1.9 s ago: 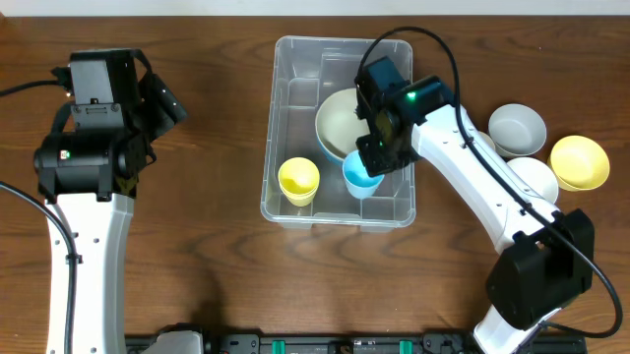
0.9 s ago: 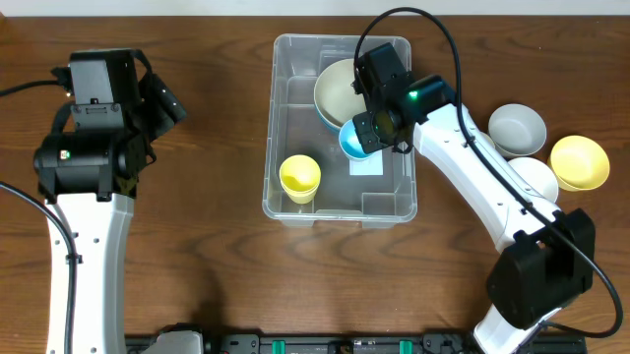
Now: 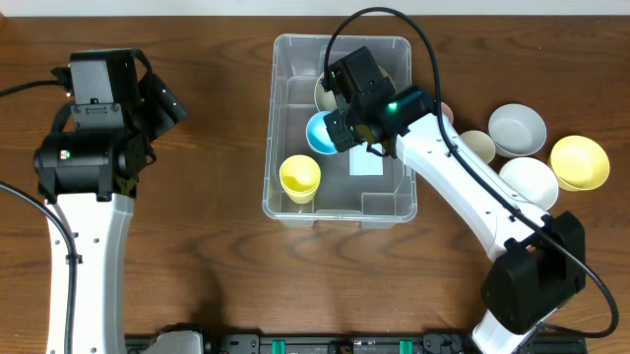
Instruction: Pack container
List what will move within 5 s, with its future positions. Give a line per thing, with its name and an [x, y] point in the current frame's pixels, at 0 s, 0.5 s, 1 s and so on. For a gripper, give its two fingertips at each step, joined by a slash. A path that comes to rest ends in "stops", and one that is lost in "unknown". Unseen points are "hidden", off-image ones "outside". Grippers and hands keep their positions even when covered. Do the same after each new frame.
blue cup: [325, 134] [308, 142] stops
cream cup: [472, 152] [472, 152] [472, 152] [472, 152] [472, 152] [472, 152] [472, 152] [472, 154] [469, 157] [442, 128] [415, 98]
robot's right gripper: [343, 125]/[343, 125] [324, 132]/[324, 132] [322, 132]/[327, 130] [329, 125]/[334, 123] [401, 120]/[412, 118] [491, 134]/[508, 138] [491, 154]/[507, 160] [482, 153]/[497, 159] [487, 161]/[487, 161] [516, 135]/[516, 135] [430, 96]/[430, 96]

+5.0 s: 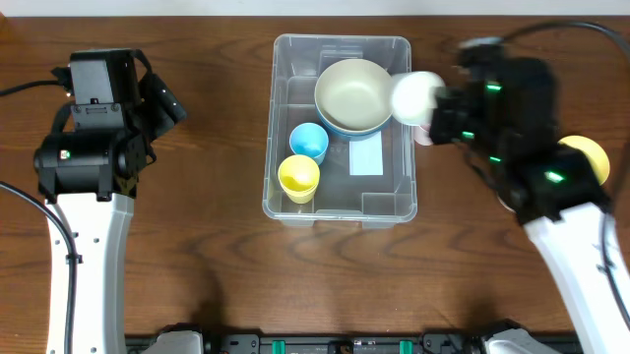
cream cup: [415, 98] [377, 112] [338, 125] [307, 136] stops
pink cup: [432, 122] [432, 122] [432, 122] [432, 122] [432, 122] [432, 122] [432, 112] [439, 103] [452, 99] [454, 95] [457, 96]
robot's right gripper: [430, 96]/[430, 96] [337, 113]/[337, 113] [335, 119]/[335, 119] [306, 138]/[328, 125] [416, 104]/[445, 102] [446, 119]/[473, 123] [438, 139]/[447, 141] [434, 138]/[451, 140] [437, 129]/[465, 121] [443, 133]/[474, 114] [439, 130]/[472, 122]

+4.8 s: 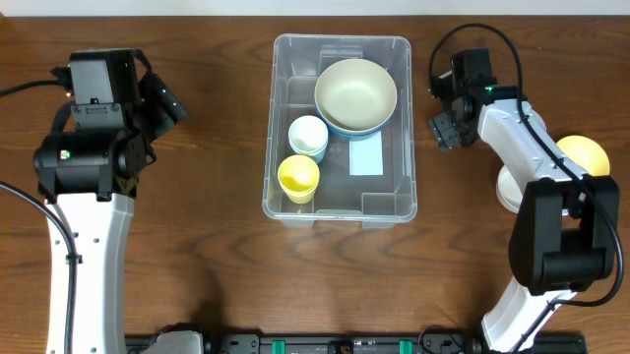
pink cup: [456, 92] [460, 100] [457, 99] [454, 97] [459, 84] [471, 81] [458, 80] [421, 83] [368, 100] [311, 120] hidden
robot's right gripper: [442, 133]/[475, 118] [437, 124]/[468, 122] [431, 120]/[460, 121] [436, 112]/[436, 112] [435, 109]/[435, 109] [465, 104]/[465, 104] [455, 117]/[455, 117] [425, 120]/[425, 120] [380, 134]/[380, 134] [343, 151]/[343, 151] [337, 146]/[337, 146]

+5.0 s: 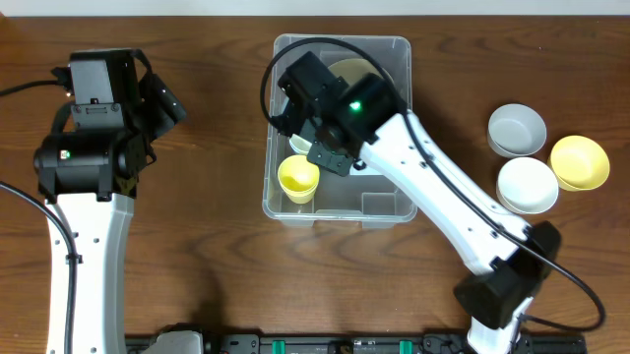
robot's right gripper: [337, 146]/[337, 146] [325, 150]/[325, 150] [328, 153]/[328, 153] [317, 161]/[330, 131] [327, 130]/[348, 110] [476, 97]/[515, 94] [495, 125]/[535, 128] [477, 140]/[516, 139] [474, 141]/[513, 137] [486, 144]/[517, 141] [488, 146]/[506, 144]

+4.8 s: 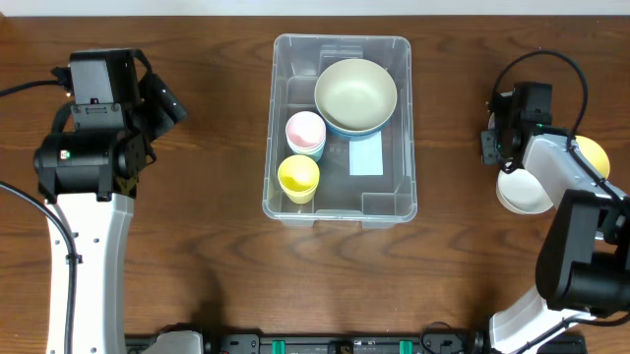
small grey bowl: [517, 131] [517, 131] hidden hidden hidden hidden hidden hidden [368, 176] stops
small white bowl: [528, 185] [528, 185] [527, 201] [527, 201] hidden [527, 201] stops
robot's right gripper: [486, 145]/[511, 142] [488, 145]/[498, 144] [488, 143]/[488, 143] [474, 132]/[474, 132] [419, 114]/[419, 114] [354, 177]/[354, 177] [348, 198]/[353, 190] [365, 180]/[386, 163] [488, 171]/[528, 173] [489, 188]/[524, 200] [487, 190]/[518, 201]

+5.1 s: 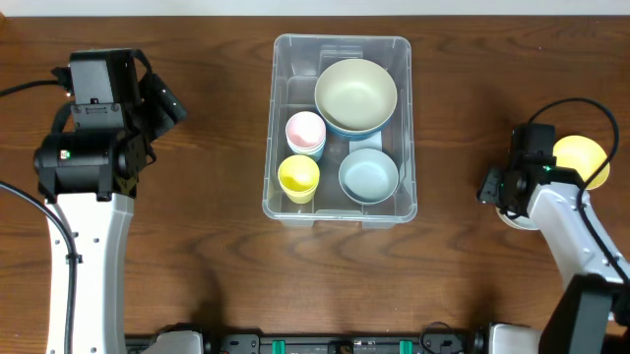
small white bowl: [527, 201] [527, 201] [509, 170] [495, 146] hidden hidden [368, 175] stops
robot's right gripper: [486, 189]/[516, 200] [493, 198]/[506, 203] [497, 207]/[497, 207] [438, 118]/[438, 118] [346, 148]/[346, 148] [348, 180]/[348, 180] [344, 185]/[354, 176] [368, 164]/[383, 155] [502, 131]/[527, 134] [544, 154]/[571, 166] [542, 160]/[580, 178]

